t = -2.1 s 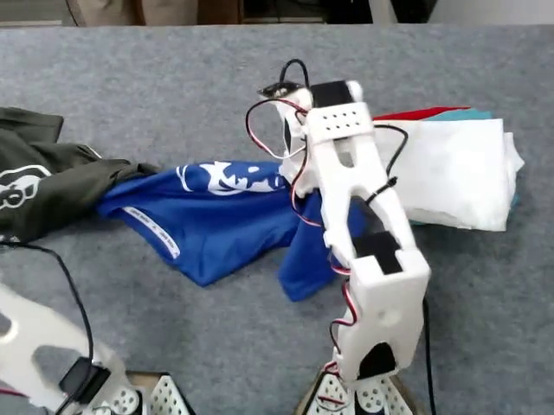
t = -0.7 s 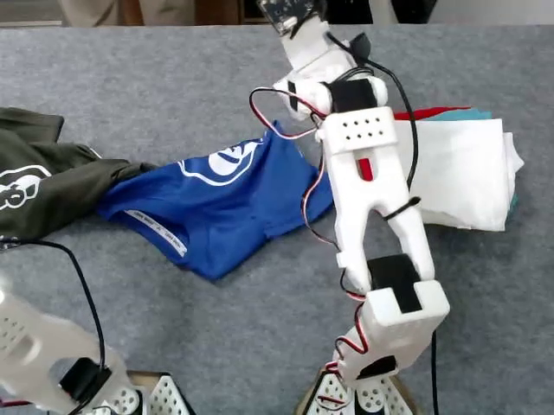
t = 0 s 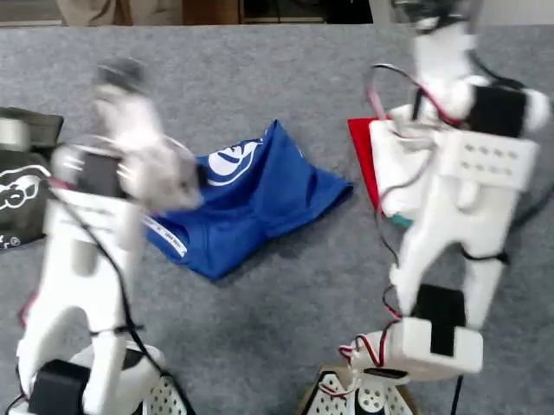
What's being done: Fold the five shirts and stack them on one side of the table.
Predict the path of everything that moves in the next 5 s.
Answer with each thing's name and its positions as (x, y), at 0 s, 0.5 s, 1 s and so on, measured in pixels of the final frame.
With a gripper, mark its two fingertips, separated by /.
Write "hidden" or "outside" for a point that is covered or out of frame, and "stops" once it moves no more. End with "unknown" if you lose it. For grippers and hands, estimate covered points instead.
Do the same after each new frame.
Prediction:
blue printed T-shirt: (227, 199) (227, 199) (227, 199) (227, 199) (227, 199) (227, 199) (214, 186) (161, 180) (128, 190) (121, 205) (115, 219)
left gripper: (204, 180)/(183, 183) (293, 227)/(253, 223) (279, 225)/(244, 218) (276, 220)/(252, 214) (274, 215)/(259, 211) (275, 201)/(268, 198) (213, 117)/(206, 119) (83, 90)/(76, 96) outside outside outside
right gripper: (405, 130)/(441, 121) (469, 177)/(500, 169) (464, 186)/(495, 177) (464, 186)/(495, 177) (464, 186)/(495, 177) (464, 186)/(495, 177) (417, 196)/(450, 185) (273, 214)/(304, 193) (211, 216)/(239, 189) (233, 209)/(258, 181) (255, 202)/(278, 172)

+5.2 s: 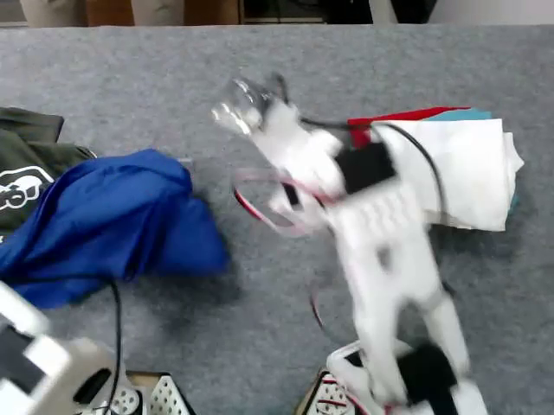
blue printed T-shirt: (113, 225) (115, 230) (117, 235) stops
right gripper: (264, 199)/(286, 169) (223, 218)/(247, 188) (182, 237)/(208, 207) (149, 251)/(177, 222) (150, 246)/(180, 217) (154, 249)/(185, 220) (156, 250)/(186, 220) (160, 252)/(187, 224) (163, 253)/(187, 229) (167, 250)/(177, 239) (166, 244)/(172, 238)

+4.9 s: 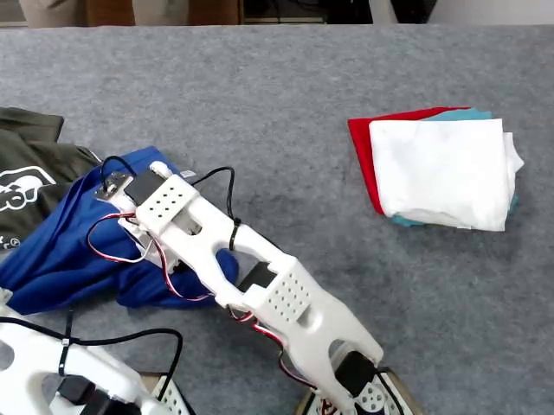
blue printed T-shirt: (119, 239) (119, 237) (114, 234) (146, 212) (191, 190) (194, 218) (197, 247) (200, 273) (199, 288) stops
dark green printed T-shirt: (50, 177) (50, 177) (50, 177) (52, 178) (56, 180) (58, 181) stops
left gripper: (3, 278)/(0, 284) (3, 278)/(0, 284) outside outside outside outside outside (39, 241)/(29, 245) (68, 232)/(48, 236) (79, 229)/(44, 236) (106, 223)/(66, 236)
right gripper: (168, 247)/(174, 241) (159, 230)/(165, 224) (157, 209)/(163, 203) (243, 161)/(251, 155) (356, 106)/(368, 100) (343, 103)/(354, 96) (330, 99)/(341, 92) (305, 127)/(314, 120) (283, 176)/(292, 171) (289, 186)/(297, 181) (288, 192)/(296, 187)

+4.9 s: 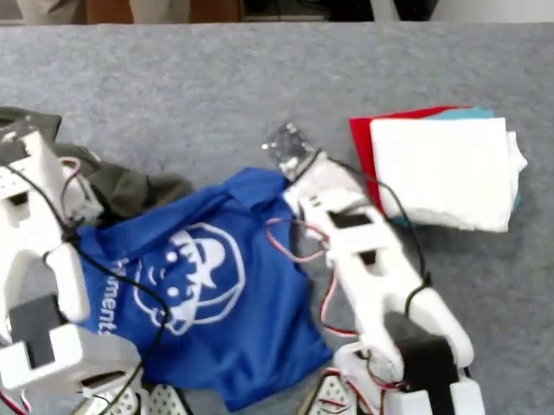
blue printed T-shirt: (199, 290) (199, 290) (199, 290) (199, 290) (199, 290) (199, 290) (199, 279) (197, 251) (253, 226) (264, 294) (273, 292)
left gripper: (106, 223)/(66, 235) (106, 225)/(66, 238) (107, 227)/(66, 241) (107, 228)/(66, 244) (100, 233)/(76, 243) (91, 239)/(83, 242) (74, 227)/(66, 231) (33, 197)/(24, 202) (5, 233)/(0, 238) (2, 290)/(0, 296) (2, 301)/(0, 306)
right gripper: (288, 192)/(296, 187) (287, 192)/(295, 187) (287, 192)/(294, 187) (286, 192)/(293, 187) (286, 192)/(293, 187) (286, 192)/(293, 187) (300, 163)/(309, 158) (338, 90)/(348, 85) (456, 62)/(470, 55) (549, 216)/(552, 207) (549, 213)/(552, 204)

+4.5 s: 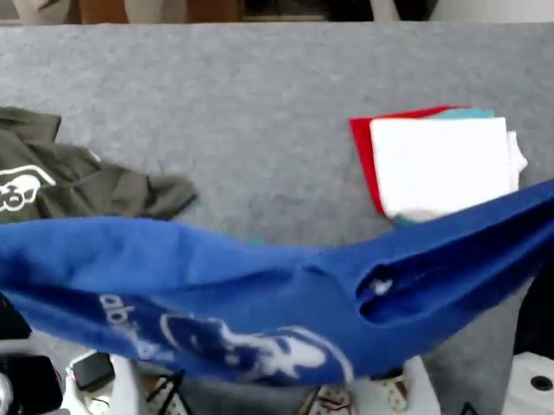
blue printed T-shirt: (264, 294) (273, 292) (282, 290) (273, 262) (251, 215) (230, 175) (216, 165) (218, 175) (231, 207) (238, 220) (239, 224)
left gripper: (2, 290)/(0, 296) (2, 301)/(0, 306) (3, 311)/(0, 316) (22, 266)/(17, 272) (52, 186)/(46, 192) (73, 115)/(66, 122) (62, 93)/(55, 98) (63, 106)/(56, 111) (77, 143)/(70, 147) (98, 187)/(91, 191) (107, 229)/(100, 232)
right gripper: (549, 216)/(552, 207) (549, 213)/(552, 204) (549, 209)/(552, 200) (493, 160)/(499, 152) (400, 81)/(408, 74) (324, 15)/(334, 10) (318, 6)/(328, 1) (324, 20)/(334, 15) (341, 80)/(348, 75) (347, 164)/(354, 159) (345, 240)/(352, 235)

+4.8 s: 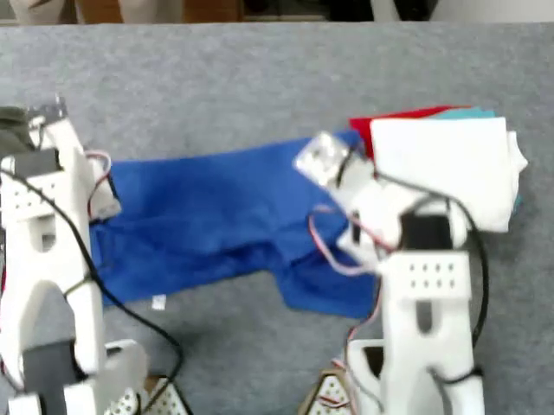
dark green printed T-shirt: (62, 183) (62, 183) (62, 183) (62, 183) (62, 183) (62, 183) (62, 183) (62, 183) (59, 183) (54, 182) (48, 182)
left gripper: (106, 220)/(99, 223) (108, 243)/(102, 246) (111, 267)/(104, 269) (113, 278)/(105, 280) (122, 276)/(93, 280) (99, 241)/(68, 253) (82, 215)/(50, 229) (60, 200)/(27, 214) (56, 196)/(26, 211) (69, 196)/(42, 211) (81, 197)/(59, 211)
right gripper: (345, 232)/(351, 227) (346, 253)/(353, 247) (347, 274)/(354, 268) (348, 283)/(356, 276) (349, 283)/(361, 272) (354, 280)/(377, 259) (324, 224)/(354, 202) (301, 183)/(332, 163) stops

